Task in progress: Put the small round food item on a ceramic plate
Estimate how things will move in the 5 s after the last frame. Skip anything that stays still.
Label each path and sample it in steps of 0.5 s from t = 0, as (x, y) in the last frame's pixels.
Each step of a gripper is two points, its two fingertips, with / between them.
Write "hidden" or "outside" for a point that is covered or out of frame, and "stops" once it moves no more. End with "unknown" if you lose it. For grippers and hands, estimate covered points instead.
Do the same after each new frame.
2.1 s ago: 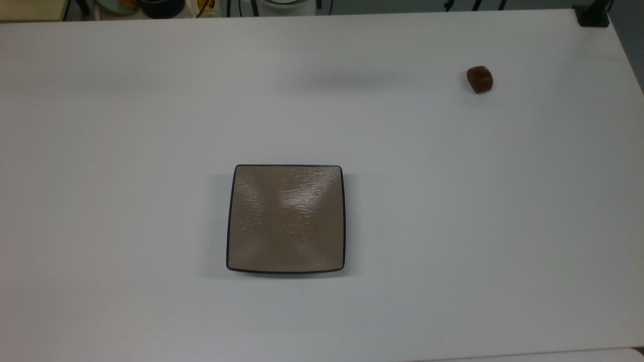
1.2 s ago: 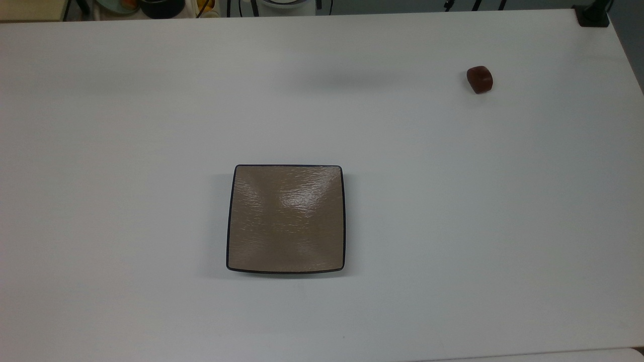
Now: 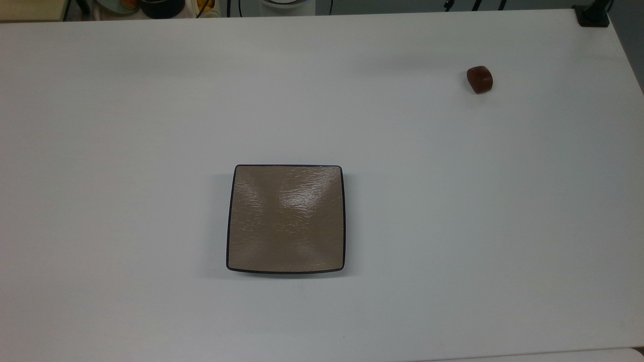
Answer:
small reddish-brown food item: (480, 79) (480, 79) (480, 79) (480, 79) (480, 79) (480, 79) (480, 80) (481, 80) (474, 68) (448, 42) (396, 23)
gripper: outside outside (446, 11)/outside (459, 43)/(500, 29) (468, 59)/(506, 48) (463, 76)/(500, 67) (466, 82)/(489, 76) (474, 81)/(481, 79) (473, 71)/(481, 69) (441, 40)/(451, 39) (385, 19)/(396, 17)

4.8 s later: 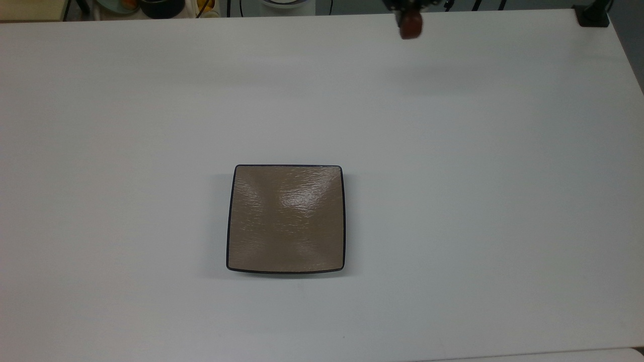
small reddish-brown food item: (410, 23) (367, 22) (317, 37) (277, 100) (264, 160) (279, 203) (292, 214) (295, 222) stops
gripper: (402, 24)/(412, 22) (357, 21)/(369, 20) (309, 39)/(321, 37) (266, 95)/(278, 93) (256, 170)/(268, 168) (274, 205)/(284, 203) (289, 219)/(300, 217) (285, 221)/(303, 218) (269, 221)/(315, 212) (261, 182)/(315, 172) (231, 41)/(293, 34)

